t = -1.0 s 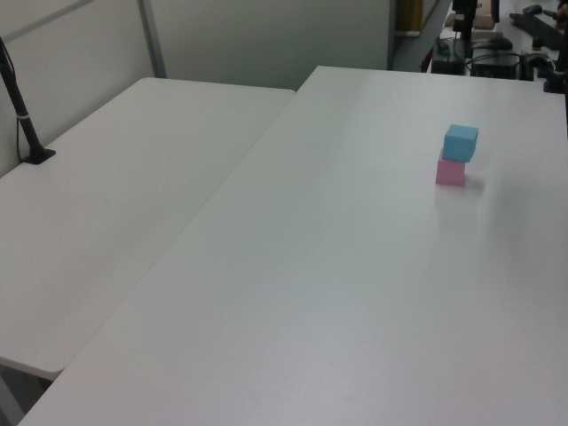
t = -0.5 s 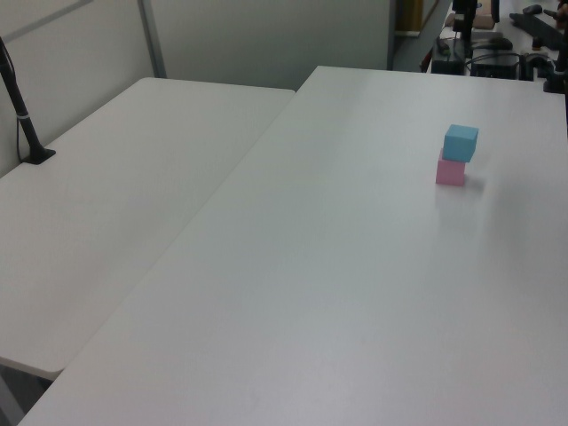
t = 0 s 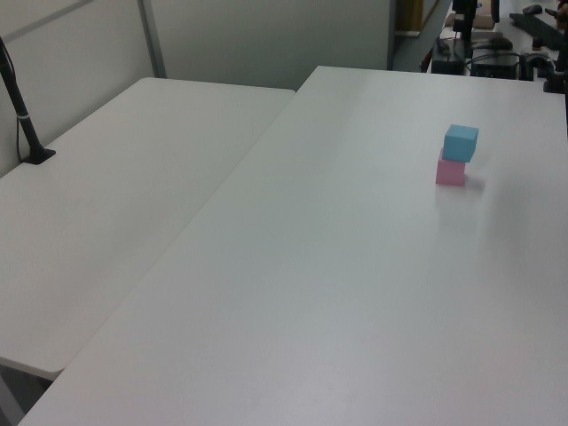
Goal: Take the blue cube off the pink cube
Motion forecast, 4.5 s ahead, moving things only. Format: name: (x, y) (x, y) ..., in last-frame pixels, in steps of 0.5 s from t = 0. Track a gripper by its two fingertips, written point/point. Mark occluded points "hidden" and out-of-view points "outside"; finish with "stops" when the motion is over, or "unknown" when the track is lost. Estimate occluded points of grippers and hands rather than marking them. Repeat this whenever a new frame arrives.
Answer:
blue cube: (461, 144) (461, 144) (461, 144) (461, 144) (461, 144) (459, 144) (449, 148) (427, 170) (411, 207) (409, 206)
gripper: (469, 19)/(459, 32) (471, 22)/(462, 35) (487, 66)/(489, 81) (483, 106)/(478, 123) (477, 121)/(470, 139) (473, 133)/(466, 150) (459, 139)/(456, 151) (439, 164)/(437, 176) (422, 200)/(418, 215) (424, 166)/(414, 187)

